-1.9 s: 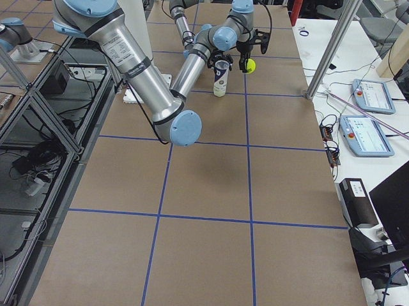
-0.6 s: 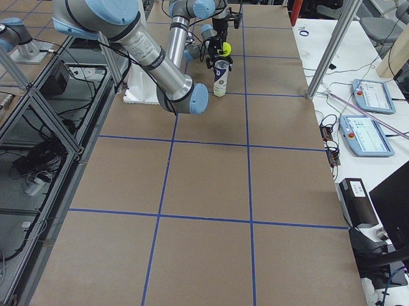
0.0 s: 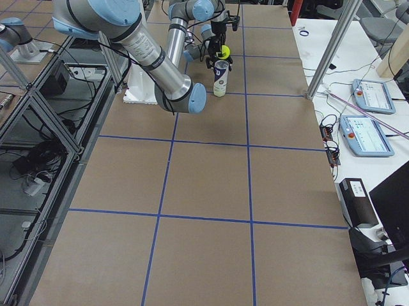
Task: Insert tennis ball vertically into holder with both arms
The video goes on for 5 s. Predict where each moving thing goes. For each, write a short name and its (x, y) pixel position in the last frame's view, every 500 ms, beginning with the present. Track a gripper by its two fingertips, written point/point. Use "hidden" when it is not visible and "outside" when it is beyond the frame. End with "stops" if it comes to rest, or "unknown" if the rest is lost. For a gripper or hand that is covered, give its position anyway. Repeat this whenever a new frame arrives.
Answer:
robot's left gripper: (229, 72)/(216, 74) (229, 72)/(216, 74) (229, 72)/(216, 74) (229, 72)/(216, 74) (229, 72)/(216, 74) (229, 71)/(215, 74) (229, 67)/(215, 70) (230, 61)/(215, 63) (237, 55)/(224, 58) (250, 40)/(240, 46) (253, 26)/(245, 33)
robot's right gripper: (223, 51)/(220, 57) (222, 54)/(219, 60) (222, 56)/(220, 62) (222, 53)/(220, 62) (222, 52)/(220, 61) (224, 51)/(222, 60) (234, 58)/(233, 68) (248, 75)/(250, 85) (265, 110)/(269, 123) (276, 152)/(284, 169) (268, 188)/(276, 208)

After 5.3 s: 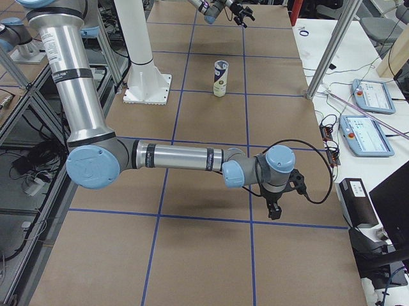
robot's left gripper: (253, 21)/(246, 28) (250, 13)/(244, 20) (247, 12)/(242, 18) (241, 12)/(237, 18) (236, 11)/(231, 16) (229, 1)/(226, 7) outside/(223, 1) outside outside stops
robot's right gripper: (263, 197)/(270, 218) (261, 199)/(268, 220) (261, 199)/(268, 221) (260, 200)/(267, 222) (259, 201)/(266, 222) (257, 202)/(264, 223) (257, 195)/(262, 217) (251, 185)/(253, 206) (247, 187)/(249, 209) stops

